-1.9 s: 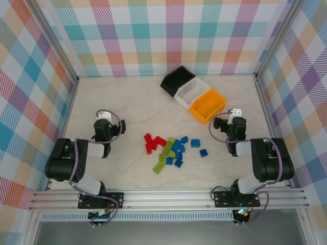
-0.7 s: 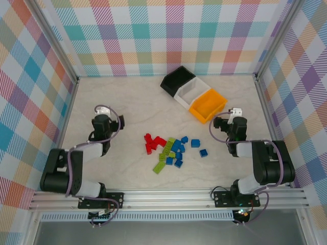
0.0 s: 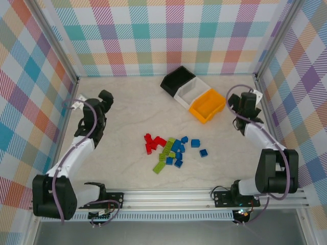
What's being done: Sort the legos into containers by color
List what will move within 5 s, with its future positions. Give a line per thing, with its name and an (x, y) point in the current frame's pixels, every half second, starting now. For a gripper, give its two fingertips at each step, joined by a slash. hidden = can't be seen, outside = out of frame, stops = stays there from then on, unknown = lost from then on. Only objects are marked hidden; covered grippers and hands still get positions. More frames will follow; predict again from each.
black bin: (177, 81) (177, 81) (176, 83) (168, 91) (150, 102) (143, 108) stops
white bin: (192, 93) (192, 93) (191, 94) (187, 99) (172, 105) (166, 108) stops
orange bin: (208, 106) (208, 106) (208, 106) (206, 108) (195, 107) (189, 108) stops
robot's left gripper: (95, 108)/(104, 94) (101, 109)/(112, 95) (113, 117)/(127, 105) (113, 117)/(128, 106) (113, 117)/(128, 105) (113, 117)/(129, 106) (116, 118)/(132, 109) (117, 128)/(134, 119) (119, 130)/(136, 121) (120, 131)/(136, 122) (121, 133)/(138, 124)
robot's right gripper: (236, 99)/(252, 108) (219, 105)/(229, 114) (217, 106)/(224, 112) (217, 109)/(218, 110) (204, 105)/(205, 105) (196, 105)/(197, 105) (192, 102)/(205, 105) (197, 146)/(211, 149) (199, 154)/(210, 155) (199, 152)/(205, 152) (188, 116)/(194, 116)

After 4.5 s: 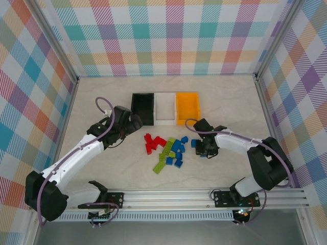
blue lego brick: (203, 154) hidden hidden hidden hidden hidden (187, 104) stops
red lego brick: (149, 149) (149, 149) (149, 149) (149, 149) hidden hidden hidden (144, 113) hidden (148, 110) (148, 110)
robot's left gripper: (120, 131)/(136, 122) (121, 133)/(138, 124) (124, 145)/(138, 139) (141, 151)/(152, 149) (140, 152)/(149, 151) (141, 145)/(145, 144) (132, 109)/(135, 107) (135, 106)/(142, 104) (133, 113)/(149, 107) (130, 133)/(148, 128) (126, 138)/(144, 133)
robot's right gripper: (199, 152)/(205, 152) (188, 115)/(193, 116) (181, 104)/(191, 105) (184, 103)/(196, 104) (184, 105)/(196, 107) (185, 106)/(196, 107) (186, 111)/(198, 113) (190, 122)/(202, 124) (193, 132)/(206, 134) (191, 146)/(203, 146) (193, 143)/(200, 144)

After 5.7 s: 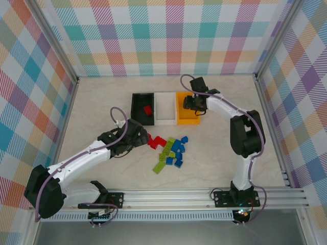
red lego brick: (148, 137) hidden hidden hidden hidden hidden (144, 117) stops
robot's left gripper: (125, 142)/(143, 136) (134, 142)/(150, 139) (139, 139)/(151, 135) (141, 136)/(149, 134) (138, 127)/(144, 125) (139, 105)/(144, 103) (135, 107)/(147, 103) (127, 128)/(145, 121) (121, 145)/(138, 137) stops
robot's right gripper: (186, 105)/(195, 106) (185, 107)/(197, 108) (186, 109)/(198, 111) (186, 108)/(198, 109) (186, 107)/(198, 109) (187, 113)/(199, 114) (181, 119)/(193, 120) (172, 144)/(183, 141) (176, 167)/(186, 163) (175, 165)/(181, 162) (178, 137)/(183, 136)

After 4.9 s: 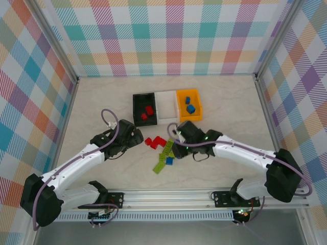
red lego brick: (148, 141) (148, 141) (148, 141) (148, 142) (146, 142) hidden hidden (143, 113) hidden (143, 113) (143, 113)
robot's left gripper: (120, 143)/(137, 136) (123, 145)/(140, 138) (133, 143)/(148, 138) (141, 140)/(151, 136) (143, 142)/(149, 140) (138, 111)/(144, 109) (139, 109)/(146, 107) (133, 113)/(151, 107) (129, 137)/(147, 132) stops
robot's right gripper: (175, 151)/(180, 149) (186, 105)/(192, 106) (183, 102)/(194, 103) (186, 106)/(197, 107) (186, 105)/(197, 106) (186, 106)/(197, 107) (183, 119)/(194, 119) (178, 145)/(189, 144) (180, 141)/(190, 141) (180, 138)/(189, 137) (181, 138)/(186, 138)

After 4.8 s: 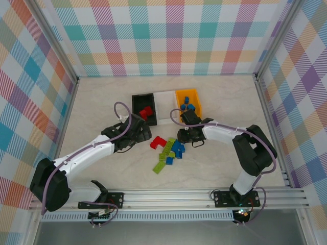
red lego brick: (154, 145) (154, 145) (154, 145) (154, 145) hidden (152, 144) hidden hidden hidden (147, 105) (147, 105)
robot's left gripper: (128, 138)/(146, 132) (128, 138)/(145, 133) (129, 142)/(146, 138) (143, 145)/(157, 143) (147, 143)/(158, 144) (150, 143)/(156, 143) (143, 123)/(149, 123) (139, 104)/(144, 103) (137, 104)/(156, 102) (130, 136)/(149, 134) (129, 138)/(147, 135)
robot's right gripper: (181, 139)/(187, 138) (186, 122)/(191, 123) (186, 99)/(193, 100) (187, 100)/(197, 102) (188, 106)/(198, 108) (188, 106)/(198, 108) (189, 105)/(199, 107) (189, 108)/(199, 110) (179, 128)/(190, 128) (180, 155)/(189, 153) (178, 144)/(185, 144)

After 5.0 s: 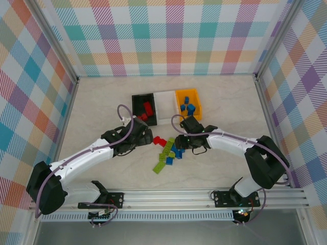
blue lego brick: (182, 149) hidden hidden (190, 106) hidden hidden (185, 104) stops
robot's left gripper: (129, 138)/(147, 135) (128, 138)/(147, 135) (130, 139)/(148, 136) (131, 141)/(150, 138) (142, 138)/(159, 136) (146, 136)/(161, 134) (146, 140)/(159, 138) (149, 141)/(158, 139) (145, 138)/(153, 137) (136, 104)/(144, 102) (132, 104)/(146, 101)
robot's right gripper: (178, 145)/(185, 144) (181, 148)/(185, 148) (192, 130)/(194, 130) (187, 98)/(190, 99) (186, 100)/(196, 102) (190, 110)/(200, 111) (191, 107)/(201, 109) (191, 107)/(201, 108) (191, 107)/(201, 108) (190, 107)/(200, 109) (181, 128)/(191, 128)

